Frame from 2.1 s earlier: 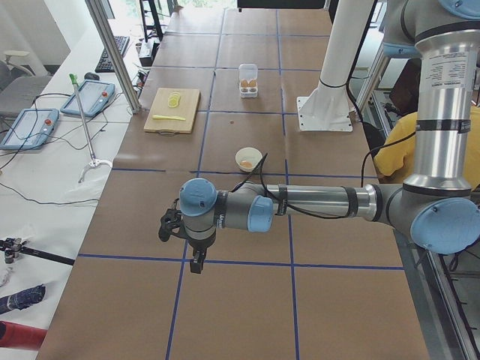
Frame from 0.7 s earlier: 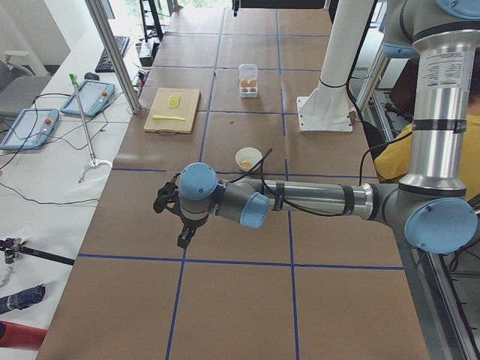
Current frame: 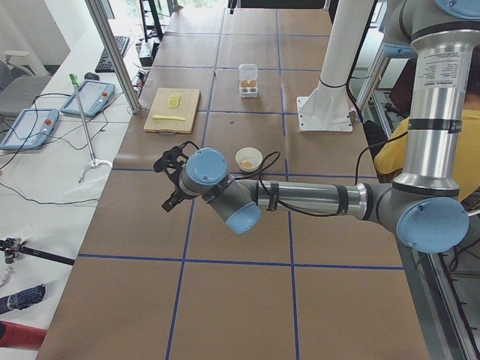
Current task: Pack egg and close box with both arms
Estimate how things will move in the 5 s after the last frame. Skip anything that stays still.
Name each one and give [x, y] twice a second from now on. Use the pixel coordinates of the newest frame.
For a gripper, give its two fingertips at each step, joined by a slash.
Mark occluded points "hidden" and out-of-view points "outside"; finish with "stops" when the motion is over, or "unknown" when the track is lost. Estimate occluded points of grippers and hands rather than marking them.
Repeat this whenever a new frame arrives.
robot's left gripper: [171, 204]/[191, 185] [192, 166]/[211, 151] [214, 154]/[228, 138] [231, 159]/[241, 145] [237, 166]/[245, 153] [241, 163]/[247, 152] [246, 163]/[252, 152] stops

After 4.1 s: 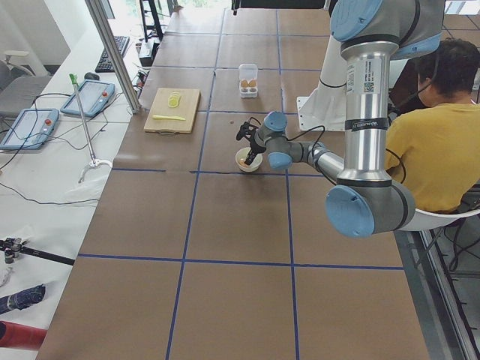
robot's left gripper: [246, 163]/[252, 152] [245, 164]/[251, 154] [244, 165]/[249, 155] [242, 166]/[248, 156] [240, 163]/[246, 153] [240, 162]/[245, 153] [238, 161]/[243, 152] [234, 159]/[241, 149] [233, 142]/[240, 131] [228, 113]/[230, 101] [244, 93]/[243, 81]

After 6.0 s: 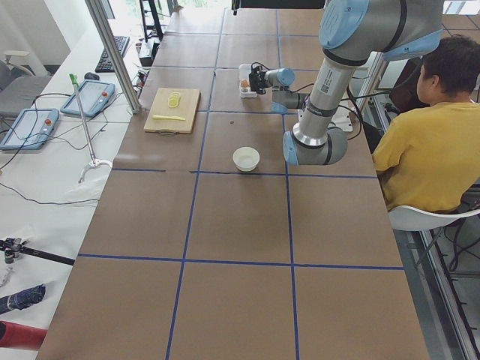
robot's left gripper: [253, 87]/[251, 77] [253, 87]/[251, 76] [253, 88]/[252, 76] [253, 88]/[252, 75] [254, 90]/[254, 73] [243, 101]/[246, 85] [214, 125]/[223, 112] [188, 167]/[203, 154] [184, 247]/[197, 225] [209, 290]/[215, 259] [206, 281]/[210, 250]
robot's right gripper: [235, 16]/[233, 11] [235, 16]/[233, 11] [235, 16]/[233, 11] [235, 16]/[233, 11] [235, 16]/[233, 11] [235, 16]/[233, 11] [234, 16]/[232, 11] [234, 16]/[232, 11] [234, 16]/[232, 11] [235, 22]/[233, 18] [242, 47]/[242, 43]

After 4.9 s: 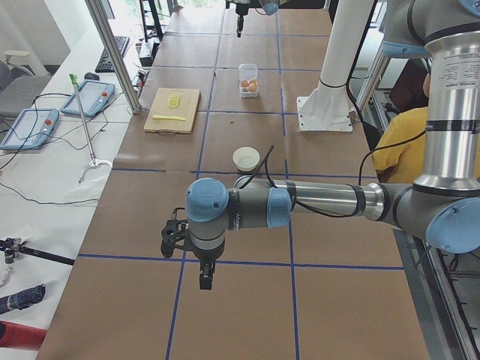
robot's left gripper: [208, 283]/[211, 252] [203, 278]/[208, 248] stops
robot's right gripper: [239, 39]/[238, 35] [248, 63]/[248, 60] [249, 73]/[249, 73] [242, 66]/[242, 66] [235, 51]/[234, 48] [235, 25]/[232, 18] [243, 9]/[241, 2] [248, 8]/[247, 1] stops

